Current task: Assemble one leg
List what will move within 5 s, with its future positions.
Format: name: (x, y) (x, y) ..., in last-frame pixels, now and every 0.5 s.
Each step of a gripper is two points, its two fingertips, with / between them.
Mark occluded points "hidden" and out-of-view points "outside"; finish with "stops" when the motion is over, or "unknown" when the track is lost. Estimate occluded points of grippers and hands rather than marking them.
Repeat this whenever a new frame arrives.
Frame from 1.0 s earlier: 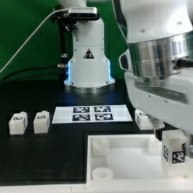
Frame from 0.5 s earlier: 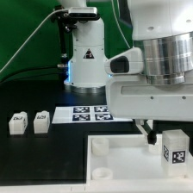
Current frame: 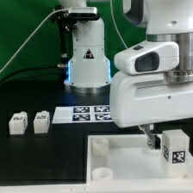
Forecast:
white square tabletop with corner sockets: (140, 159) (140, 159) (140, 159) (140, 159) (140, 159) (140, 159) (140, 159) (140, 159) (140, 159) (140, 157) (137, 155)
gripper: (159, 148)/outside (167, 146)/(189, 145) (169, 144)/(184, 149) (176, 142)/(182, 151) (170, 142)/(187, 158) (160, 143)/outside (156, 147)/outside (163, 147)/(189, 145) (165, 145)/(183, 148) (173, 142)/(179, 151) (176, 141)/(174, 151)

